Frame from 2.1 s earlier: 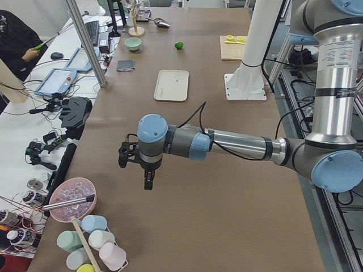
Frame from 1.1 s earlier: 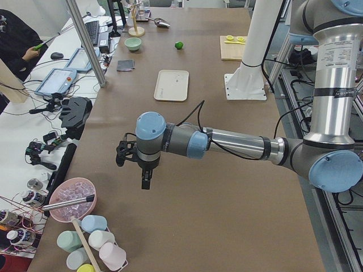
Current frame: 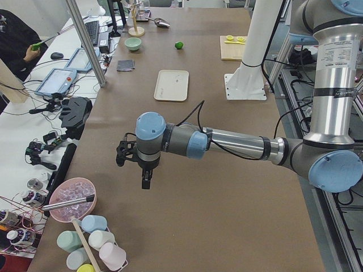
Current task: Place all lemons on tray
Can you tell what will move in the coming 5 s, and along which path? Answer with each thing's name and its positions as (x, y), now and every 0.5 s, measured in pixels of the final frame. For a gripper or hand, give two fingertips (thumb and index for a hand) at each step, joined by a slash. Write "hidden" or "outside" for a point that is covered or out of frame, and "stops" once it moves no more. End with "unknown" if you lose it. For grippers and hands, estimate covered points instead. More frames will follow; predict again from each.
left gripper: (146, 189)/(146, 185) (146, 189)/(147, 186) (145, 188)/(146, 185) (141, 183)/(142, 179) (137, 176)/(138, 173) (132, 167)/(133, 164) (132, 163)/(133, 159) (132, 160)/(134, 157) (132, 158)/(134, 154) (132, 156)/(134, 152) (133, 154)/(136, 149)
right gripper: outside outside outside outside outside (176, 19)/(172, 16) (176, 29)/(173, 26) (177, 38)/(175, 34) (179, 43)/(177, 39) (181, 47)/(178, 44) (178, 46)/(176, 43)
human hand: (32, 45)/(39, 49) (31, 45)/(39, 49) (31, 45)/(39, 50) (35, 49)/(41, 52) (37, 51)/(42, 52) stops

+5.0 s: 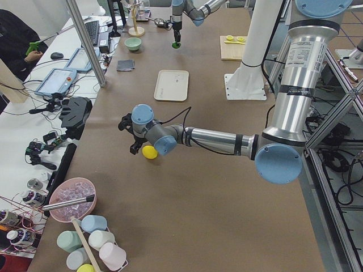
yellow lemon: (150, 152) (150, 152) (150, 152) hidden hidden hidden (160, 95) (166, 85) (168, 84) hidden hidden
green lime: (176, 45) (174, 44) (171, 44) (171, 45) (170, 47) (171, 52) (172, 58) hidden hidden hidden hidden
left gripper: (133, 154)/(136, 149) (134, 155)/(138, 149) (136, 156)/(140, 150) (139, 151)/(143, 145) (142, 145)/(146, 140) (149, 126)/(152, 121) (158, 99)/(160, 94) (165, 88)/(166, 83) (167, 87)/(168, 82) (166, 88)/(167, 84) (165, 90)/(166, 85)
right gripper: (178, 46)/(176, 42) (175, 45)/(174, 42) (172, 44)/(172, 41) (171, 46)/(172, 43) (171, 47)/(171, 44) (172, 52)/(172, 49) (173, 60)/(173, 56) (170, 64)/(171, 61) (172, 70)/(172, 67) (170, 64)/(170, 60) (168, 56)/(168, 52)

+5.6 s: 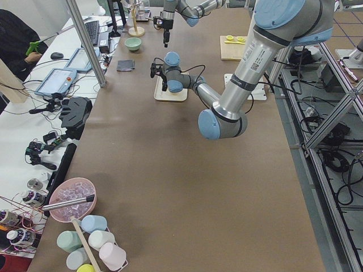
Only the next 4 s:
left gripper: (164, 91)/(165, 87) (151, 108)/(152, 103) (137, 124)/(139, 120) (127, 150)/(129, 146) (126, 177)/(128, 173) (138, 195)/(139, 190) (142, 196)/(143, 192) (145, 198)/(146, 193) (147, 198)/(148, 194)
right gripper: (166, 48)/(166, 44) (167, 35)/(167, 32) (169, 23)/(169, 20) (170, 17)/(170, 14) outside outside outside outside outside

